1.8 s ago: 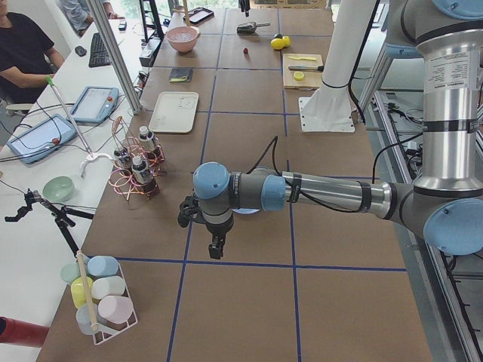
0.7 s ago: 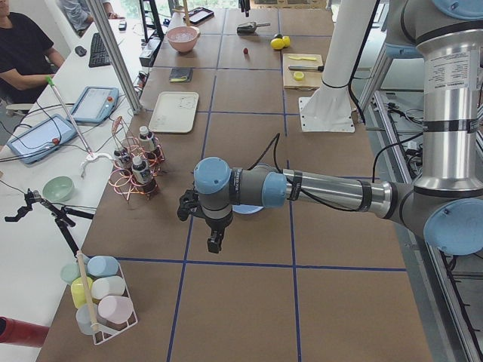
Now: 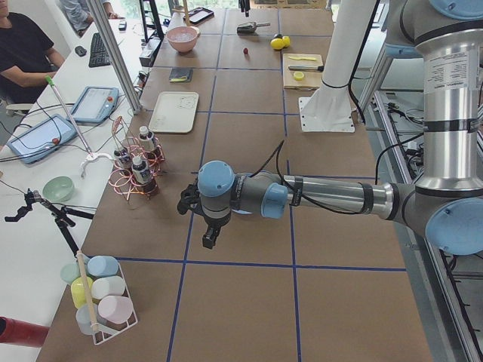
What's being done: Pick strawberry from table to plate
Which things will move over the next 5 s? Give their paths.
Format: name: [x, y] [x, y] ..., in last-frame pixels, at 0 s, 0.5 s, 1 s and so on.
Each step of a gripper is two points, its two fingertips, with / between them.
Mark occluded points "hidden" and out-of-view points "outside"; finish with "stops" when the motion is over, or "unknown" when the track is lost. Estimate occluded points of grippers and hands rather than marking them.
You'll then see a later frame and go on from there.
blue plate: [246, 193] [246, 193] [246, 193] [246, 193] [246, 193] [246, 193] [246, 193] [244, 187] [242, 169] [242, 131] [243, 113]
left gripper: [208, 248]/[211, 242] [212, 238]/[214, 233] [219, 231]/[222, 225] [231, 227]/[232, 219] [233, 225]/[235, 216] [233, 223]/[235, 214] [233, 222]/[235, 213] [232, 214]/[234, 207] [233, 191]/[233, 187] [233, 147]/[234, 143] [235, 126]/[236, 123]

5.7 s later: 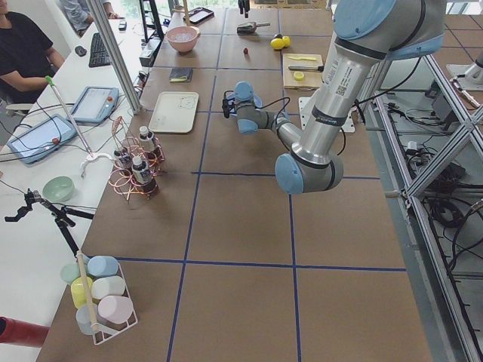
right gripper: [247, 18]/[241, 14] [247, 19]/[241, 14] [248, 28]/[243, 23] [249, 39]/[245, 33] [250, 49]/[247, 43] [250, 52]/[247, 46] [249, 54]/[246, 48] stops

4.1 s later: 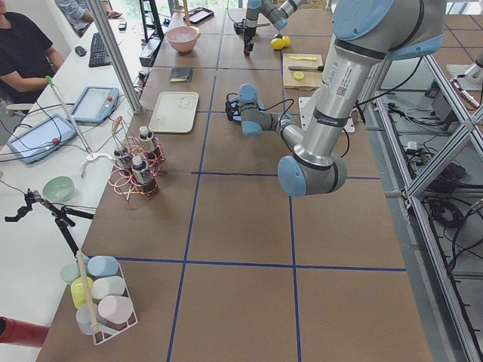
left gripper: [241, 121]/[242, 118] [242, 120]/[243, 118] [242, 120]/[243, 117] [242, 120]/[243, 117] [236, 128]/[237, 124] [230, 135]/[231, 131] [224, 141]/[226, 137] stops
right gripper: [248, 55]/[246, 51] [247, 55]/[246, 50] [245, 54]/[245, 50] [245, 55]/[245, 51] [245, 72]/[245, 69] [246, 90]/[246, 86] [246, 106]/[246, 102] [246, 108]/[246, 104] [245, 110]/[245, 106] [245, 109]/[245, 104] [245, 107]/[244, 102]

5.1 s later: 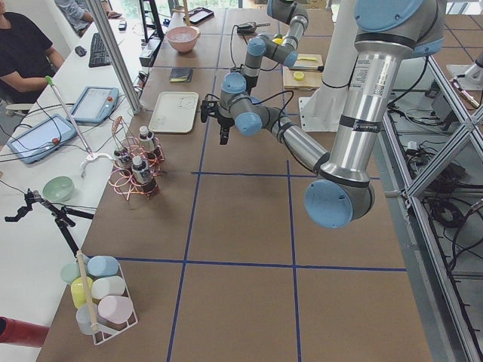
left gripper: [223, 145]/[224, 141] [215, 173]/[217, 168] [207, 201]/[210, 196] [205, 223]/[208, 217] [212, 234]/[214, 229] [218, 246]/[221, 240] [222, 251]/[224, 245] [225, 253]/[226, 247] [225, 255]/[226, 249] [222, 255]/[224, 249] [218, 253]/[220, 247]
right gripper: [244, 107]/[244, 101] [244, 77]/[243, 71] [244, 46]/[241, 41] [245, 24]/[242, 20] [249, 18]/[247, 14] [253, 12]/[251, 8] stops

